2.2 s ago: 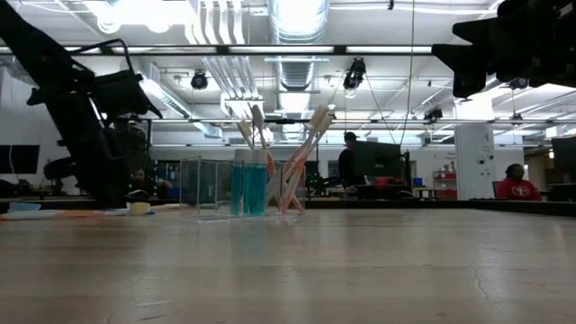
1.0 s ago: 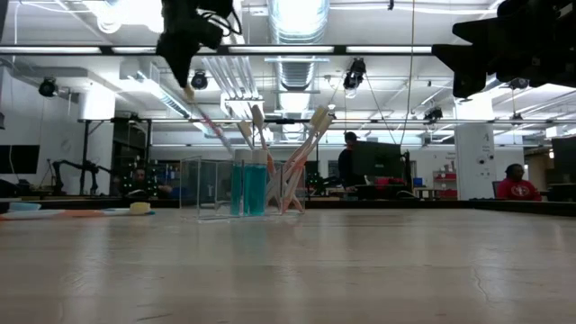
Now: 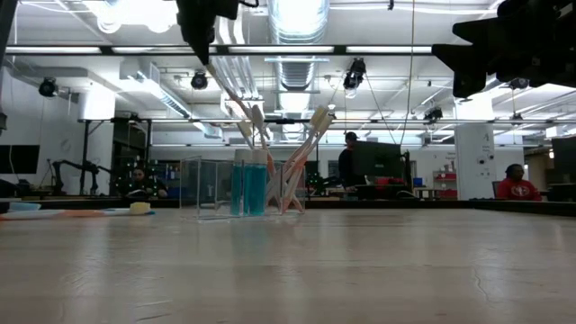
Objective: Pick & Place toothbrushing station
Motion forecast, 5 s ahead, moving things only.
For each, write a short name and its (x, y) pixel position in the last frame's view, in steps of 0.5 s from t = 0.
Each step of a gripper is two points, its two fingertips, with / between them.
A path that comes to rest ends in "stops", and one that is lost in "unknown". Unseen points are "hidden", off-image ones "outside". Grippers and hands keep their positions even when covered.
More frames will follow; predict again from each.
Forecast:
orange and white toothbrush: (239, 102) (252, 112) (255, 134) (264, 148) (271, 166) stops
robot's left gripper: (204, 63)/(204, 62) (218, 73)/(218, 72) (224, 94)/(224, 93) (233, 110)/(233, 109) (238, 119)/(238, 118) (241, 116)/(241, 110) (256, 101)/(258, 99) (267, 129)/(270, 126) (273, 149)/(277, 143) (265, 176)/(267, 174) (262, 189)/(263, 188)

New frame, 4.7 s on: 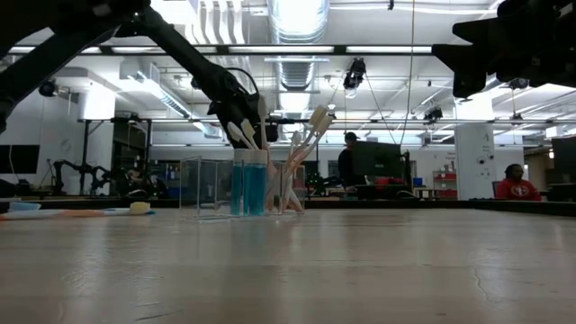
blue and white toothbrush: (225, 206) (225, 206) (225, 206) (224, 202) (229, 183) (245, 141) (239, 117) (220, 75) (220, 65) (227, 80) (239, 112)
robot's left gripper: (263, 180)/(265, 179) (261, 198)/(262, 196) (260, 203)/(261, 201) (258, 202)/(258, 202) (265, 190)/(265, 190) (281, 129)/(281, 129) (278, 88)/(278, 88) (259, 35)/(259, 35) (248, 7)/(248, 7) (251, 20)/(251, 20) (267, 56)/(267, 55)

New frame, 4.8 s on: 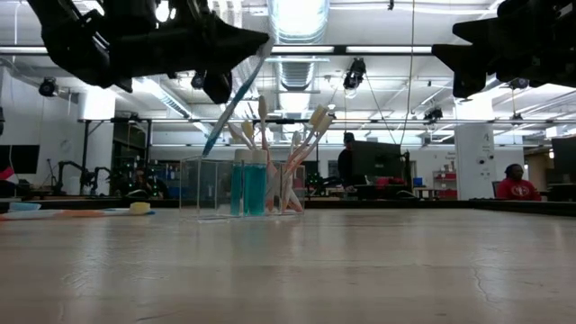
blue and white toothbrush: (238, 97) (240, 133) (235, 157) (231, 163) stops
robot's left gripper: (265, 38)/(265, 38) (267, 73)/(267, 71) (267, 76)/(266, 72) (261, 50)/(258, 32) (216, 78)/(222, 69) (156, 118)/(168, 115) (107, 156)/(124, 154) (51, 153)/(67, 156) (45, 173)/(53, 176) (43, 189)/(44, 194) (53, 186)/(55, 191)

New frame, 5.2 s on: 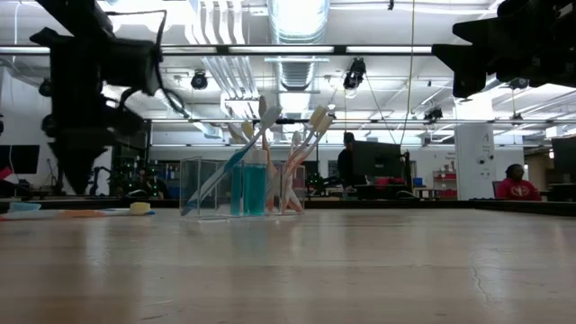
blue and white toothbrush: (83, 212) (83, 212) (83, 212) (83, 212) (83, 211) (93, 210) (137, 210) (147, 210) (156, 210) (162, 210) (162, 210)
robot's left gripper: (77, 184)/(80, 188) (129, 179)/(136, 179) (143, 200)/(153, 199) (145, 209)/(156, 210) (139, 211)/(146, 212) (155, 211)/(155, 211) (202, 199)/(202, 199) (232, 201)/(232, 201) (190, 171)/(197, 169) (142, 175)/(153, 173) (131, 174)/(146, 175)

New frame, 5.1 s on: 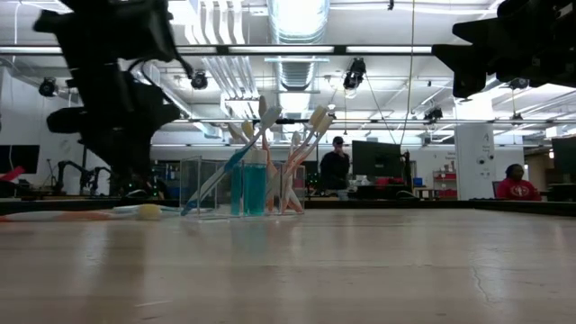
blue and white toothbrush: (162, 210) (162, 210) (162, 211) (161, 211) (161, 211) (161, 211) (164, 211) (168, 211) (173, 211) stops
robot's left gripper: (129, 173)/(145, 173) (117, 200)/(135, 198) (111, 207)/(128, 206) (120, 174)/(129, 178) (109, 178)/(118, 184) (119, 183)/(127, 189) (119, 195)/(128, 200) (126, 199)/(136, 202) (126, 156)/(145, 152) (130, 175)/(146, 167) (117, 199)/(133, 189)

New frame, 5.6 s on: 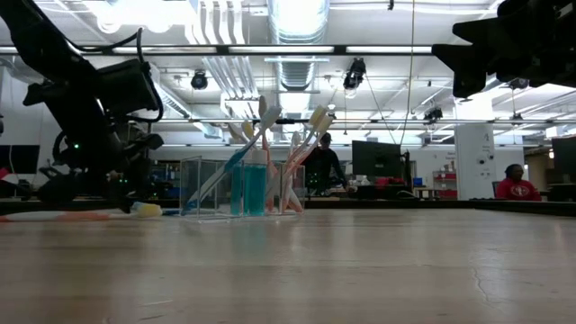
blue and white toothbrush: (174, 211) (175, 211) (179, 209) (184, 201) (189, 183) (198, 138) (206, 92) (215, 91) (219, 124) (218, 154) (213, 165)
robot's left gripper: (127, 207)/(141, 196) (130, 210)/(140, 202) (136, 207)/(143, 202) (151, 189)/(158, 184) (171, 153)/(178, 150) (202, 89)/(208, 86) (221, 56)/(226, 52) (226, 49)/(231, 45) (241, 79)/(247, 76) (242, 94)/(251, 90) (241, 50)/(253, 45)

